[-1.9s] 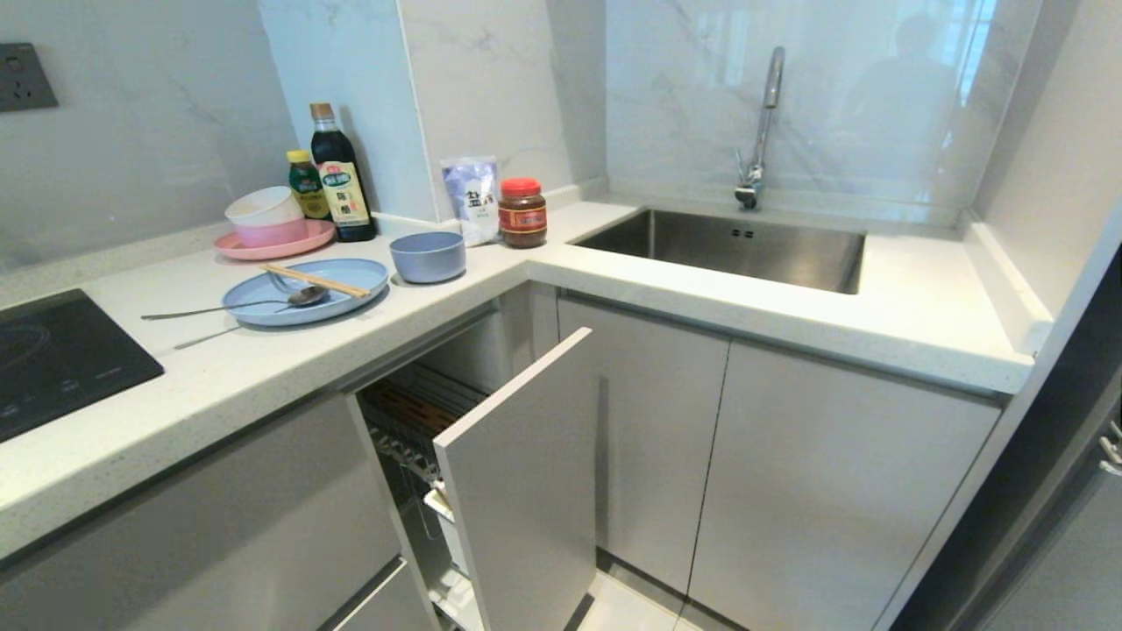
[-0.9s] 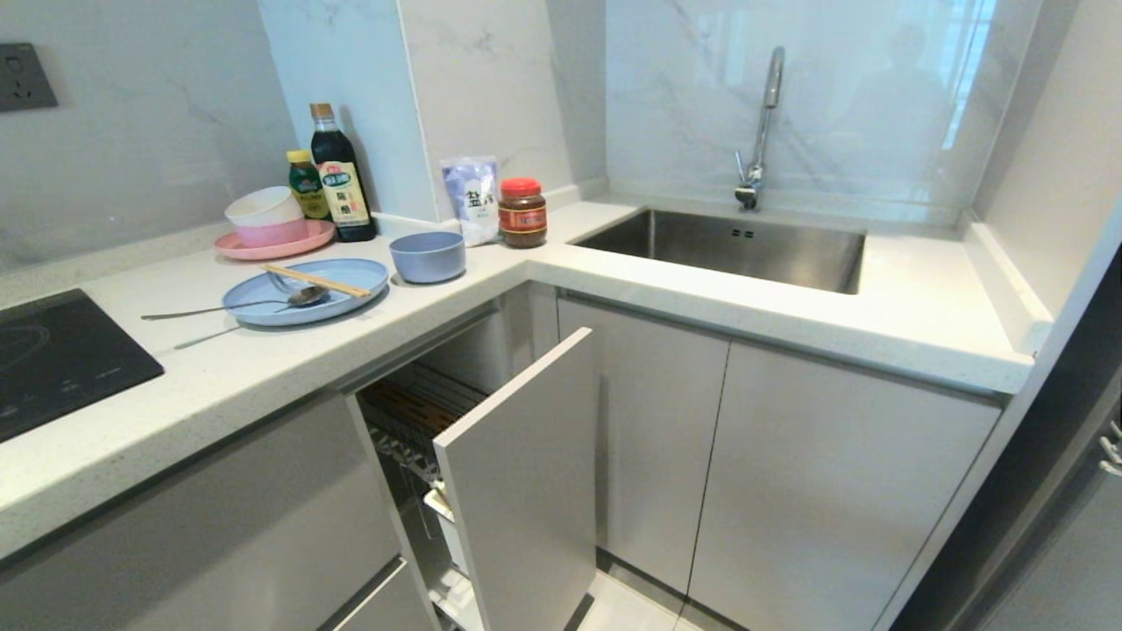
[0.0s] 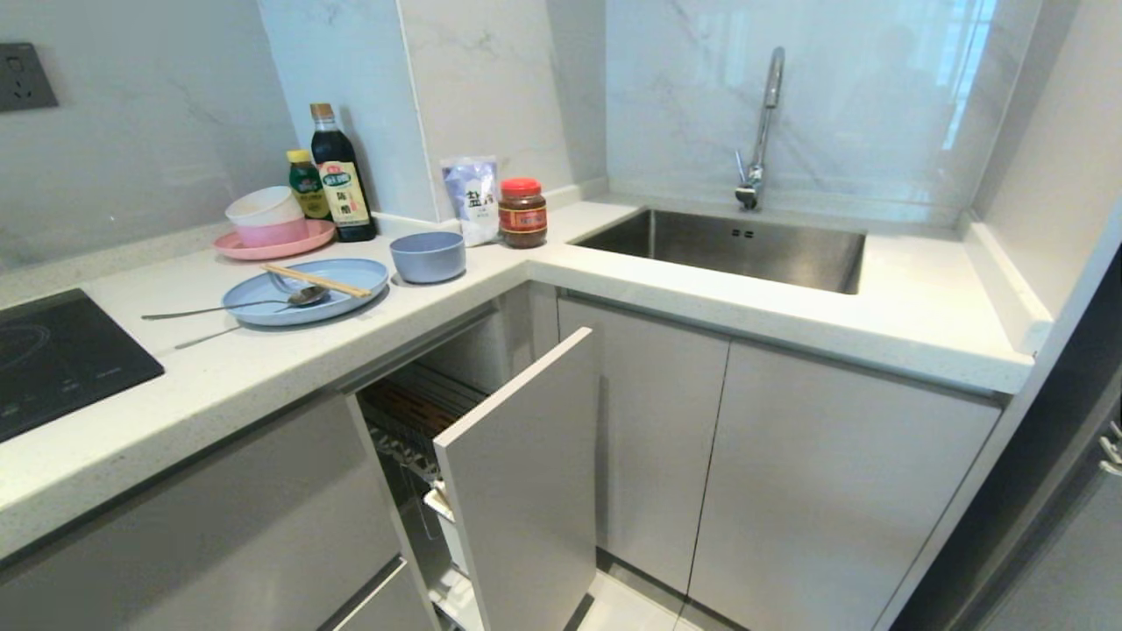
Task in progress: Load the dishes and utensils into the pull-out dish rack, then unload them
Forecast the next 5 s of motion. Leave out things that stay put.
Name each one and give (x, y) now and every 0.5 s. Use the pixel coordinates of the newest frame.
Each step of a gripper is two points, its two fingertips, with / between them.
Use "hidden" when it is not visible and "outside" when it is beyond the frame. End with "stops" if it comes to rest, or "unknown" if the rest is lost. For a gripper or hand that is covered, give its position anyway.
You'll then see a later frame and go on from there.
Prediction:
pull-out dish rack drawer: (487, 485) (487, 485) (487, 485) (487, 485) (487, 485) (487, 485) (487, 485) (487, 485) (512, 494) (531, 501) (545, 507)
robot's left gripper: outside outside (89, 115)/(91, 114) (300, 266)/(302, 266) (401, 331)/(403, 331) (450, 353)/(451, 353) (474, 375)/(475, 374) (499, 390)/(500, 390) (527, 403)/(529, 402) (553, 430)/(554, 430) (577, 457)/(578, 457)

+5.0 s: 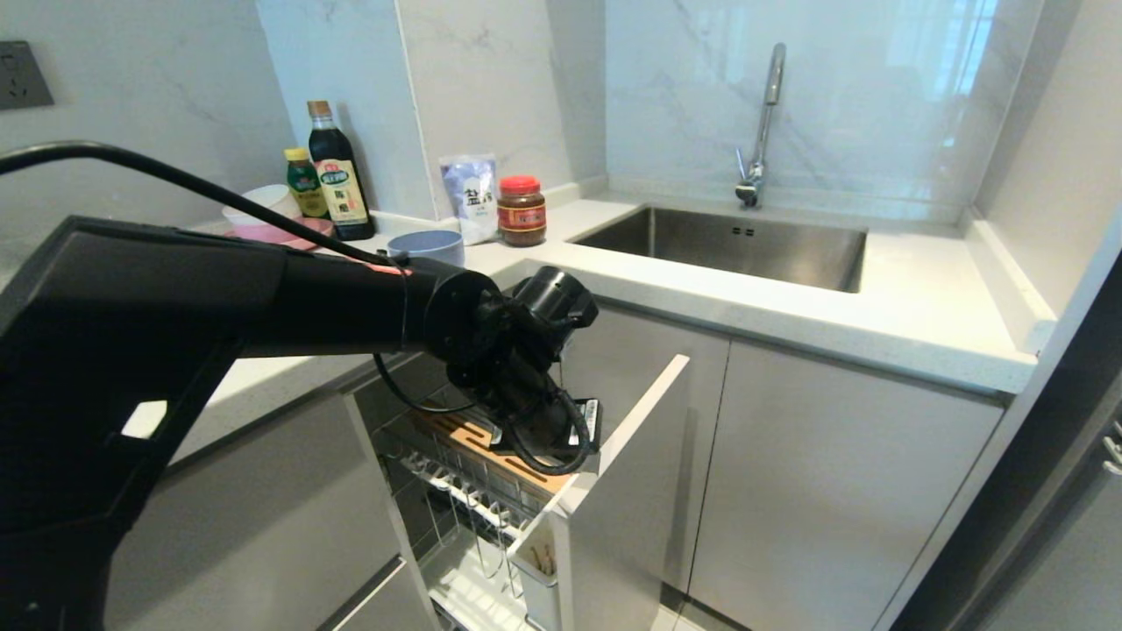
robot's left gripper: (577, 457)/(578, 457) (593, 477)/(594, 477) (603, 484)/(605, 484) (601, 483)/(603, 483) (545, 422)/(547, 422) (441, 295)/(442, 295) (183, 169)/(184, 169) outside outside outside outside

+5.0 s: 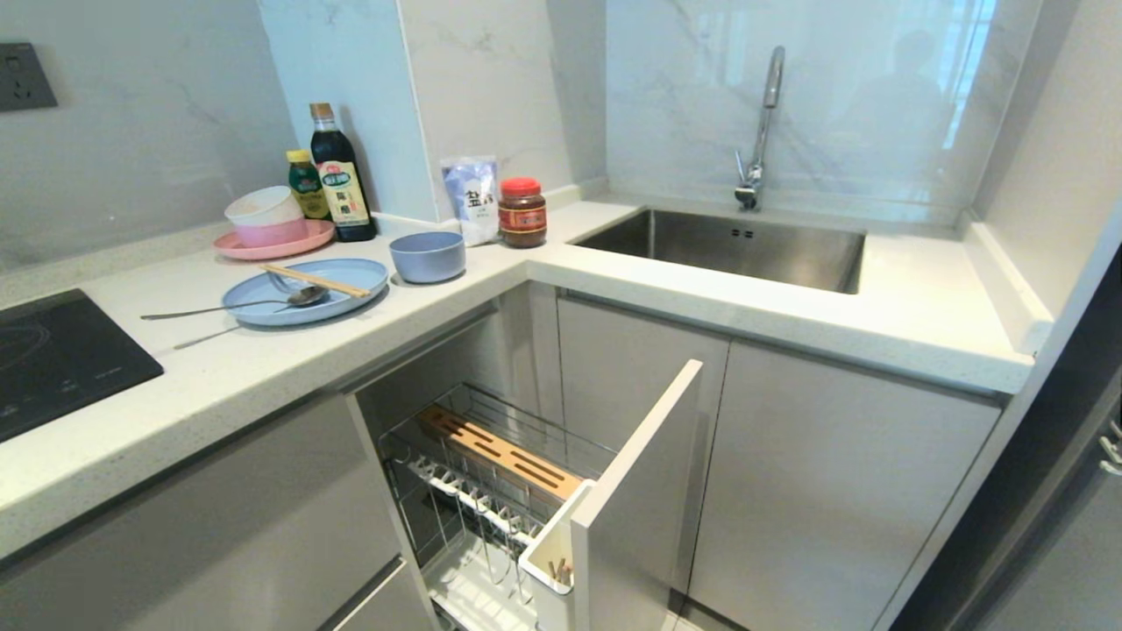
pull-out dish rack drawer: (558, 510) (558, 510) (558, 510) (556, 507) (550, 495) (544, 480) (538, 466) (532, 454) stops
wooden chopstick: (316, 280) (316, 280) (315, 280) (302, 270) (262, 245) (207, 216) (131, 185) (45, 158) (21, 152) stops
wooden chopstick: (319, 279) (319, 279) (319, 278) (305, 268) (266, 241) (211, 212) (137, 181) (53, 152) (30, 145) stops

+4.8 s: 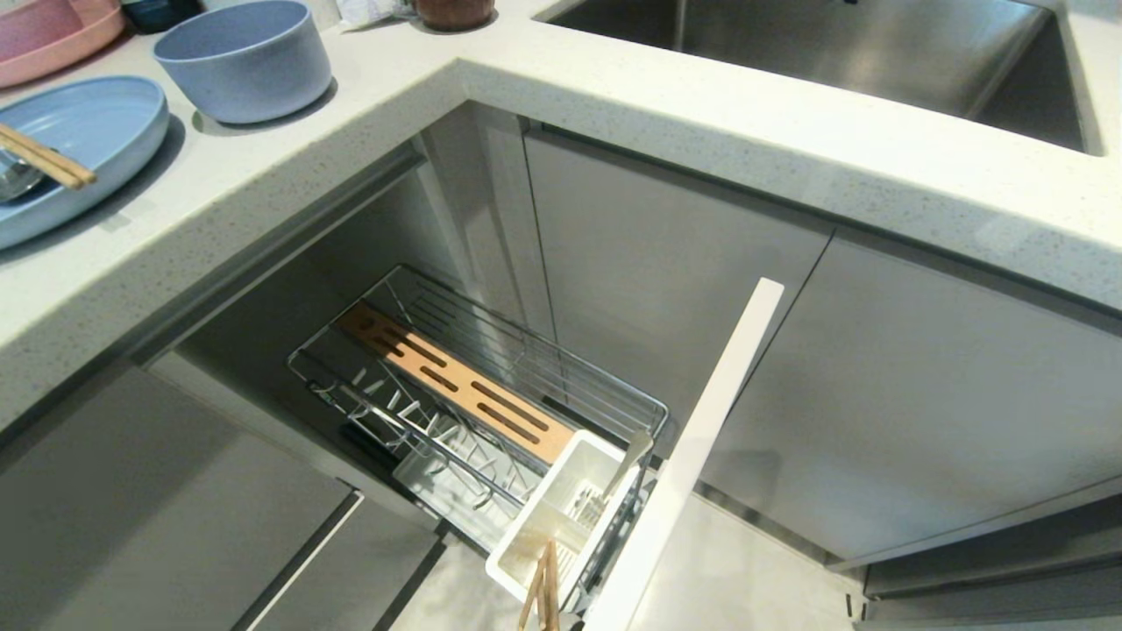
robot's left gripper: outside outside outside (6, 98)/(8, 97) outside outside/(48, 109) outside/(94, 112) outside/(120, 115) (7, 173)/(90, 130) (38, 150)/(44, 147) (5, 131)/(11, 128)

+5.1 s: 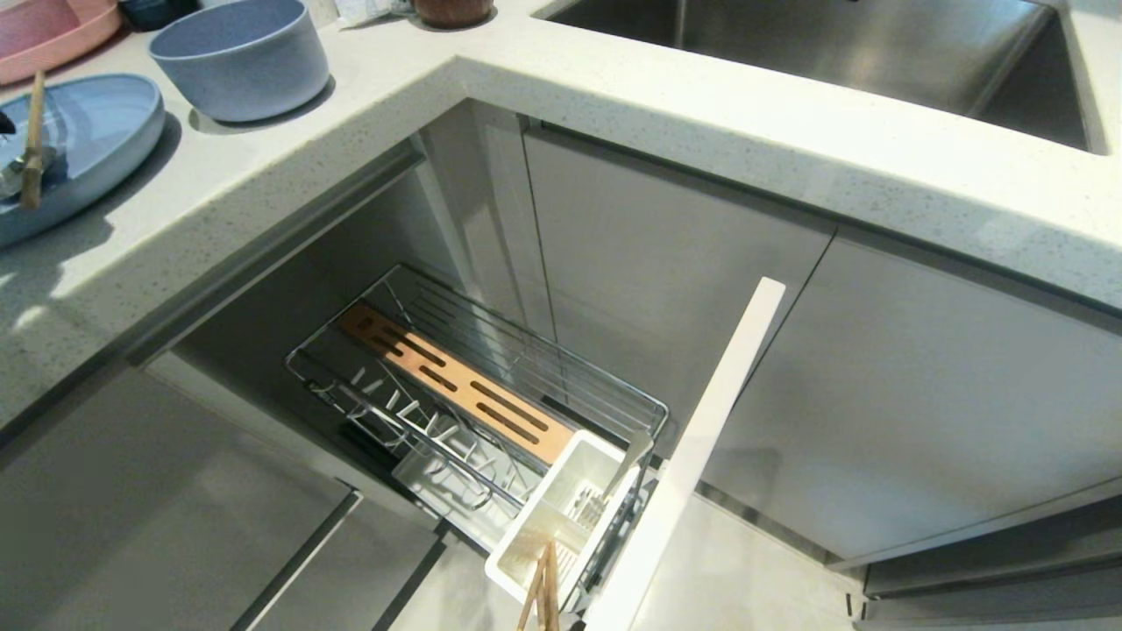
wooden chopstick: hidden hidden hidden hidden (193, 86) (236, 282) (299, 437) (346, 540) (394, 583) (448, 585) (475, 585)
robot's left gripper: outside outside outside outside (44, 169)/(43, 163) (71, 416)/(68, 418) (152, 563)/(152, 569) outside outside (421, 616)/(424, 620) (456, 616)/(459, 620)

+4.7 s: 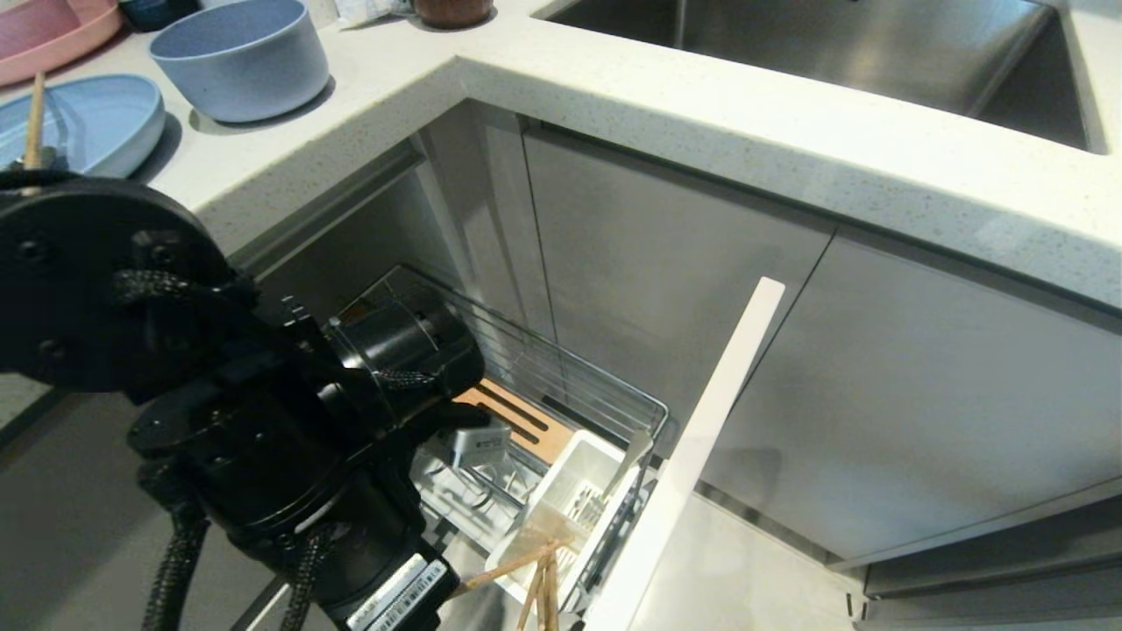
wooden chopstick: (466, 585) (479, 584) (493, 582) (505, 577) (510, 567) (514, 555) stops
robot's left gripper: (430, 620)/(433, 624) (464, 614)/(467, 617) (487, 607)/(490, 609) (492, 599)/(502, 607) (471, 580)/(529, 620) (453, 558)/(532, 610) (417, 519)/(484, 562) (410, 486)/(411, 487) (351, 318)/(353, 318) (201, 128)/(203, 127) (16, 20)/(18, 18)

